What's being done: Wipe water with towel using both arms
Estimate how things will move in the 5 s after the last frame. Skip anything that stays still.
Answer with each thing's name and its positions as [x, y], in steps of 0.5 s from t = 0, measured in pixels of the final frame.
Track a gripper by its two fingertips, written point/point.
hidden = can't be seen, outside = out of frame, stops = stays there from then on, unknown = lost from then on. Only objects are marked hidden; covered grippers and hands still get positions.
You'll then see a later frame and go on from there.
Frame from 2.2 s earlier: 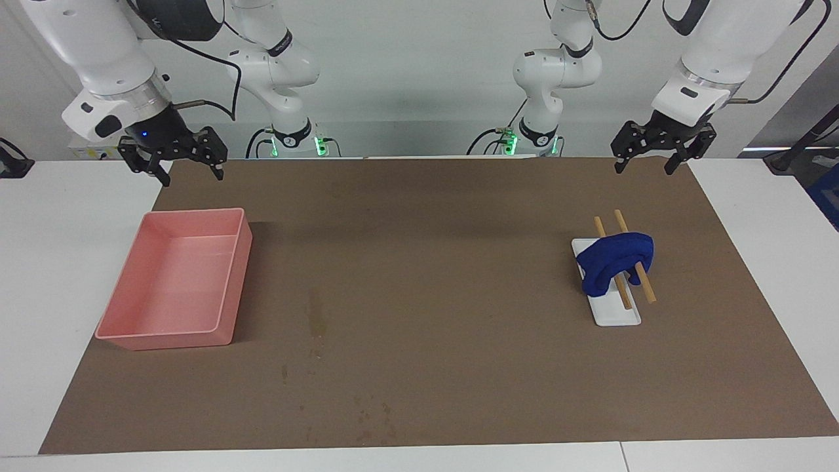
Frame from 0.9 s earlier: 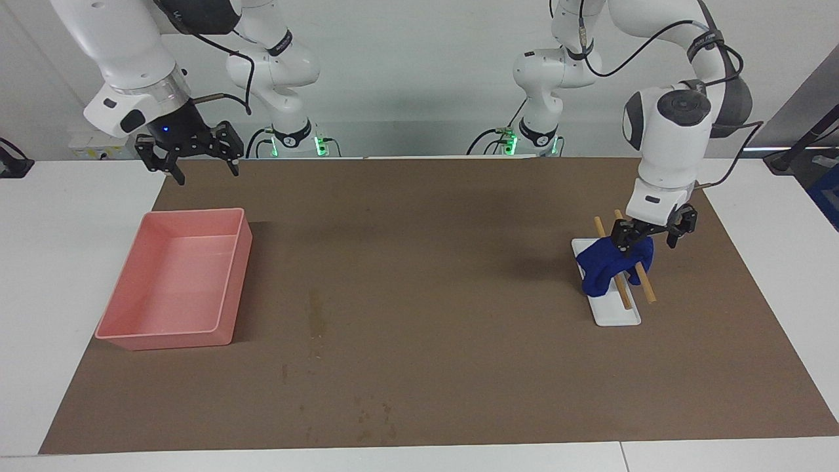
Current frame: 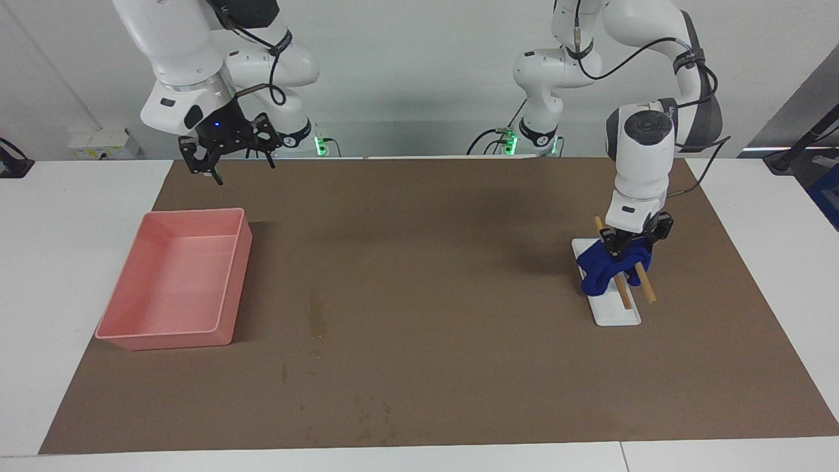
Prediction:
blue towel: [613, 262] [615, 261] [614, 247] [575, 235] [506, 221] [437, 206] [413, 198] [413, 201] [412, 205] [403, 207] [393, 208]
robot's left gripper: [620, 260]/[650, 251] [635, 255]/[643, 253] [625, 238]/[632, 236] [579, 221]/[580, 217] [508, 209]/[506, 203] [447, 190]/[446, 183] [431, 185]/[431, 179] [430, 185]/[430, 179] [426, 185]/[426, 179] [424, 192]/[423, 175] [415, 182]/[417, 153]
robot's right gripper: [222, 180]/[270, 165] [260, 181]/[304, 164] [304, 184]/[343, 164] [340, 186]/[379, 166] [374, 191]/[412, 171] [386, 195]/[422, 175] [386, 205]/[421, 186] [396, 203]/[421, 190] [401, 201]/[416, 194] [405, 200]/[410, 197] [377, 207]/[381, 205]

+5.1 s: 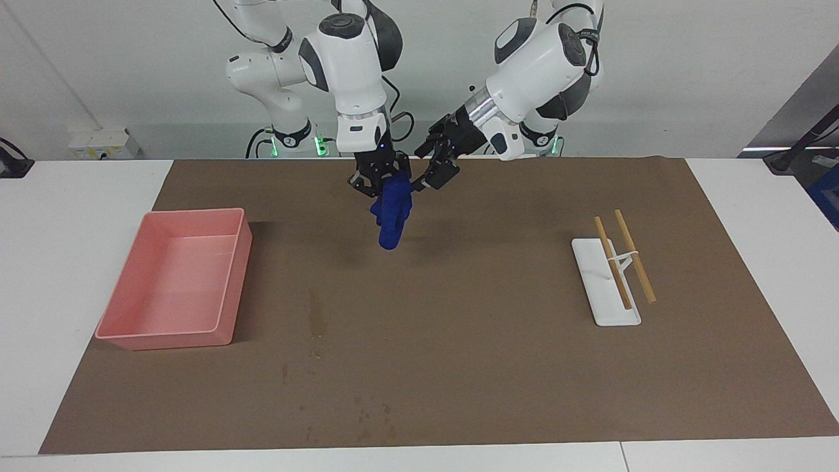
blue towel: [392, 208] [321, 226] [316, 258] [317, 288] [316, 313] [312, 334] [313, 342] [315, 348] [317, 349] [320, 343] [331, 328]
robot's left gripper: [415, 182]/[417, 152] [442, 197]/[443, 170] [517, 224]/[520, 202] [563, 232]/[584, 219] [613, 213]/[654, 209] [621, 206]/[665, 205] [626, 206]/[669, 205] [625, 204]/[668, 203] [625, 181]/[669, 180] [624, 173]/[668, 173] [623, 173]/[667, 173]
robot's right gripper: [372, 208]/[377, 205] [312, 223]/[317, 220] [308, 268]/[313, 265] [310, 298]/[314, 296] [304, 327]/[308, 324] [297, 349]/[301, 346] [298, 355]/[303, 352] [307, 362]/[311, 359] [308, 363]/[312, 360] [311, 355]/[316, 352] [323, 338]/[327, 336]

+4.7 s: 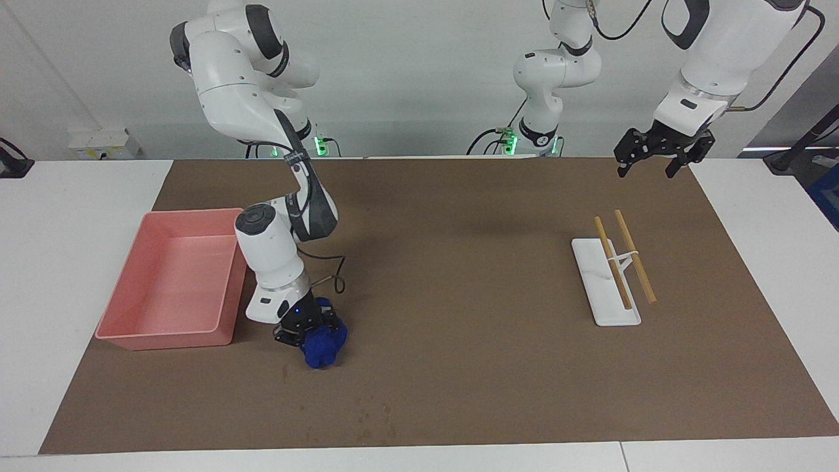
blue towel: [323, 338] [338, 321] [350, 310] [342, 306] [330, 302] [299, 293] [286, 304] [292, 310] [313, 302] [325, 295] [335, 289]
robot's right gripper: [314, 351]/[319, 348] [331, 327]/[336, 325] [346, 316]/[350, 314] [333, 318]/[338, 315] [309, 305]/[309, 305] [275, 288]/[275, 288] [265, 309]/[265, 309] [303, 304]/[303, 304] [324, 295]/[324, 295] [342, 285]/[342, 285] [326, 278]/[326, 278]

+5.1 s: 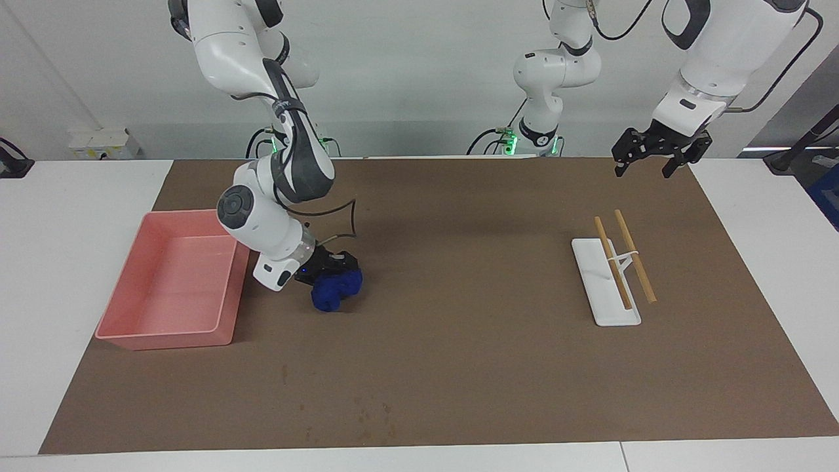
blue towel: [336, 288] [288, 271] [246, 256] [206, 265] [176, 276] [189, 290] stops
robot's right gripper: [324, 277]/[324, 277] [284, 260]/[284, 260] [197, 233]/[197, 233] [156, 244]/[156, 244] [172, 267]/[172, 267] [158, 269]/[183, 258] [148, 261]/[192, 242] [189, 227]/[236, 213] [208, 188]/[255, 174] [222, 189]/[269, 176] [213, 202]/[261, 189]

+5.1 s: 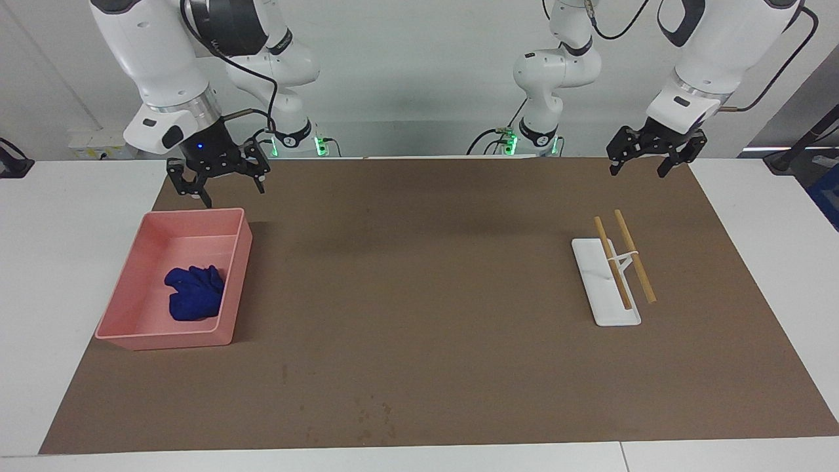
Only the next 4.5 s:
robot's right gripper: [208, 205]/[257, 192] [196, 210]/[246, 198] [193, 211]/[242, 199] [197, 211]/[246, 199] [199, 206]/[247, 194] [199, 199]/[246, 187] [189, 199]/[238, 189] [183, 201]/[233, 192] stops

